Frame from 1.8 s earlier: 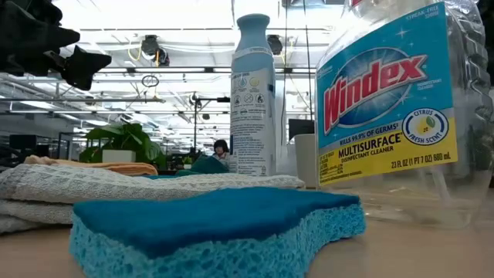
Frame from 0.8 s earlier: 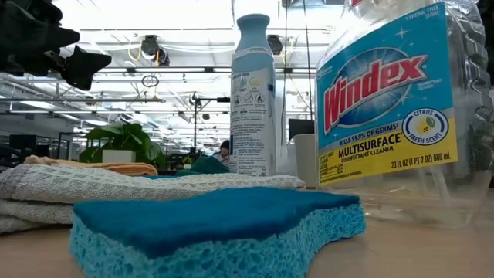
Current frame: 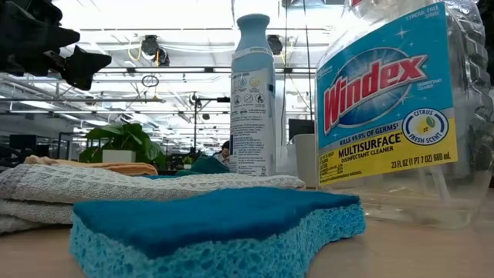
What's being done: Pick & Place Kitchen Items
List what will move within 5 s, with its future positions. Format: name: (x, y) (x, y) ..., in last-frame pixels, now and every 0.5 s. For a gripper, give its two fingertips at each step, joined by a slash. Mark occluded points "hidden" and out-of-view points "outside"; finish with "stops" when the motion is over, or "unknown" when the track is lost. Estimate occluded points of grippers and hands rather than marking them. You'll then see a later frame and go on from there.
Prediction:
robot's left gripper: (111, 58)/(80, 37) (111, 59)/(80, 37) (111, 58)/(80, 37) (111, 58)/(80, 37) (111, 58)/(80, 37) (111, 58)/(80, 37) (112, 58)/(80, 37) (115, 34)/(88, 16) outside (115, 33)/(114, 11) (114, 52)/(119, 33)

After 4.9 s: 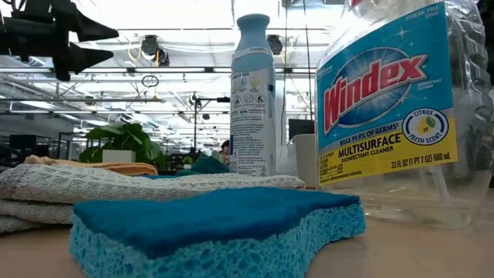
orange cloth: (93, 168) (93, 168) (93, 168) (93, 168) (93, 168) (93, 168) (94, 168) (102, 168) stops
robot's left gripper: (114, 52)/(119, 32) (120, 58)/(127, 39) (135, 77)/(144, 65) (169, 102)/(172, 95) (115, 162)/(139, 154) (114, 164)/(125, 161) (92, 179)/(92, 179) (113, 175)/(113, 175) (136, 143)/(136, 143) (82, 175)/(83, 175) (85, 184)/(85, 184)

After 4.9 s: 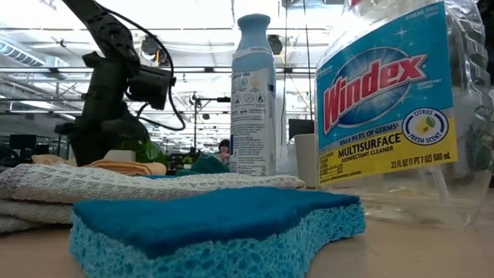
orange cloth: (101, 168) (110, 168) (111, 168) (111, 168) (112, 168) (111, 168) (110, 168) (110, 168) (129, 152) (153, 132) (194, 118)
robot's left gripper: (81, 186)/(81, 186) (104, 172)/(104, 172) (127, 154)/(126, 155) (137, 133)/(130, 139) (122, 155)/(117, 170) (115, 165)/(110, 184) (118, 173)/(114, 188) (115, 183)/(115, 185) (117, 170)/(117, 171) (160, 106)/(161, 106) (186, 68)/(186, 68)

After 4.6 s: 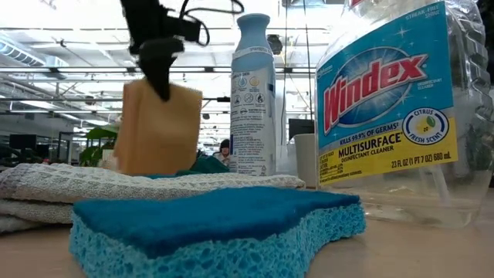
orange cloth: (157, 128) (203, 115) (248, 102) (284, 88) (290, 85) (273, 100) (249, 114) (247, 114) (248, 108) (253, 106) (268, 94)
robot's left gripper: (165, 94)/(165, 95) (192, 67)/(193, 67) (234, 58)/(235, 58) (274, 71)/(275, 70) (286, 70)/(286, 69) (265, 70)/(265, 69) (244, 78)/(245, 78) (241, 80)/(242, 79) (236, 77)/(237, 77) (242, 79)/(243, 79) (259, 65)/(259, 65)

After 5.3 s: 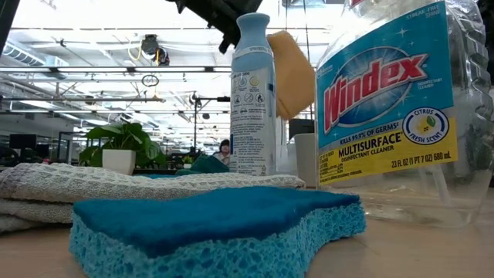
orange cloth: (286, 75) (294, 59) (271, 85) (249, 102) (247, 103) (247, 103) (248, 103) (248, 103) (251, 100) (263, 96) (313, 90)
robot's left gripper: (266, 48)/(267, 47) (276, 33)/(276, 32) (248, 64)/(248, 64) (243, 71)/(244, 71) (241, 73)/(241, 73) (241, 73)/(241, 73) (244, 71)/(244, 70) (241, 73)/(242, 72) (245, 69)/(245, 69) (240, 50)/(244, 46) (230, 45)/(238, 41)
robot's right gripper: (377, 101)/(368, 110) (378, 100)/(367, 109) (377, 99)/(367, 108) (375, 80)/(365, 86) (378, 47)/(367, 65) (334, 19)/(335, 30) (256, 39)/(257, 46) (250, 69)/(248, 76) (254, 78)/(253, 79) (264, 72)/(264, 72) (311, 66)/(311, 66)

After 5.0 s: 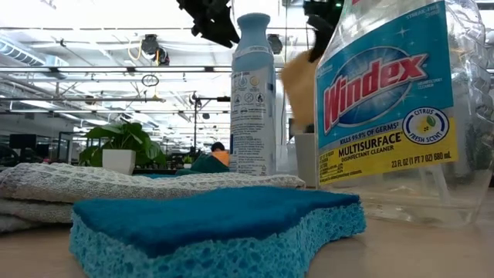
orange cloth: (313, 90) hidden (343, 112) hidden hidden hidden hidden hidden hidden hidden hidden
robot's right gripper: (311, 66)/(311, 66) (348, 96)/(348, 96) (337, 117)/(337, 117) (369, 134)/(369, 134) (387, 141)/(387, 140) (379, 142)/(392, 137) (351, 109)/(359, 109) (380, 151)/(380, 151) (394, 156)/(394, 156) (399, 173)/(399, 173) (385, 150)/(385, 150)

